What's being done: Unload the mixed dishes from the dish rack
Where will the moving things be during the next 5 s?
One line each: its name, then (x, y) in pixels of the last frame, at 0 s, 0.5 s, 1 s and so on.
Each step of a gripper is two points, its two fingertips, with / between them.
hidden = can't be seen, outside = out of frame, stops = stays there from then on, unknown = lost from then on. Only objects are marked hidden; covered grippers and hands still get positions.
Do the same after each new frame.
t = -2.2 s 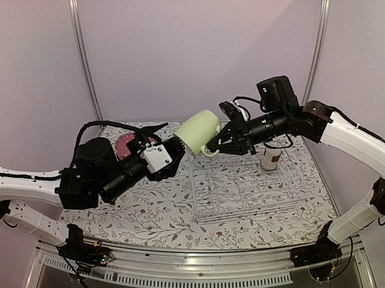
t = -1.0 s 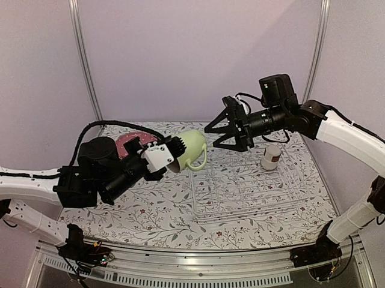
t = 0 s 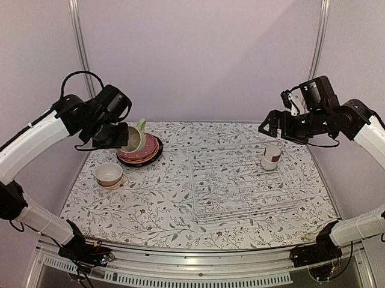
light green mug: (134, 139) (134, 159) (140, 171) (143, 176) stops
white cup with brown band: (271, 157) (271, 157) (271, 157) (271, 157) (271, 157) (271, 157) (271, 157) (271, 157) (271, 157) (269, 156) (264, 151)
robot's left gripper: (119, 141)/(121, 141) (121, 163)/(123, 163) (130, 175)/(131, 175) (133, 179)/(134, 178) (128, 180)/(142, 176) (116, 146)/(141, 138) (111, 135)/(136, 127) (113, 132)/(137, 125) stops
robot's right gripper: (260, 129)/(281, 135) (266, 137)/(289, 139) (265, 140)/(288, 142) (265, 143)/(288, 144) (265, 143)/(288, 144) (265, 146)/(288, 146) (262, 155)/(285, 155) (261, 159)/(283, 159) (261, 152)/(281, 153) (262, 153)/(277, 154) (261, 145)/(276, 147)

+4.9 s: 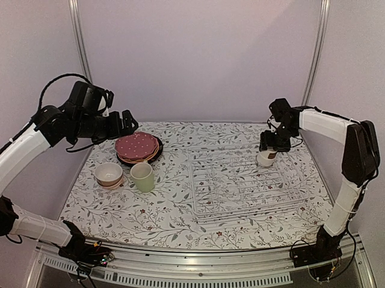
white cup with brown band: (268, 155) (251, 141) (234, 127) (218, 113) (207, 112) (198, 115) (174, 132) (136, 175) (130, 187) (133, 193) (135, 197)
robot's left gripper: (114, 133)/(138, 126) (125, 129)/(146, 122) (160, 125)/(172, 120) (190, 128)/(196, 125) (199, 120)/(201, 118) (199, 117)/(199, 117) (176, 139)/(176, 139) (136, 180)/(136, 181) (134, 192)/(134, 193) (134, 199)/(136, 200) (138, 201)/(139, 202)
robot's right gripper: (262, 149)/(276, 150) (258, 135)/(272, 139) (239, 111)/(249, 118) (219, 103)/(225, 110) (207, 103)/(211, 110) (204, 101)/(209, 111) (231, 96)/(239, 106) (234, 113)/(245, 118) (237, 115)/(249, 120) stops

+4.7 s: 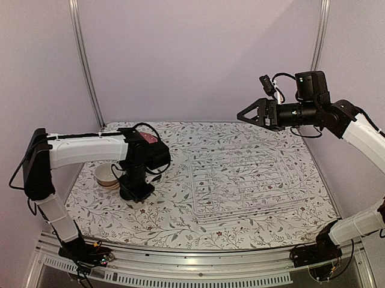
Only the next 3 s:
robot's left gripper: (136, 201)/(137, 202) (138, 201)/(140, 203) (138, 200)/(142, 205) (140, 179)/(159, 198) (134, 139)/(157, 151) (120, 141)/(144, 142) (97, 131)/(120, 125)
robot's right gripper: (238, 117)/(251, 121) (238, 117)/(251, 121) (238, 117)/(251, 121) (239, 118)/(251, 122) (250, 115)/(263, 119) (265, 134)/(281, 138) (278, 144)/(296, 149)

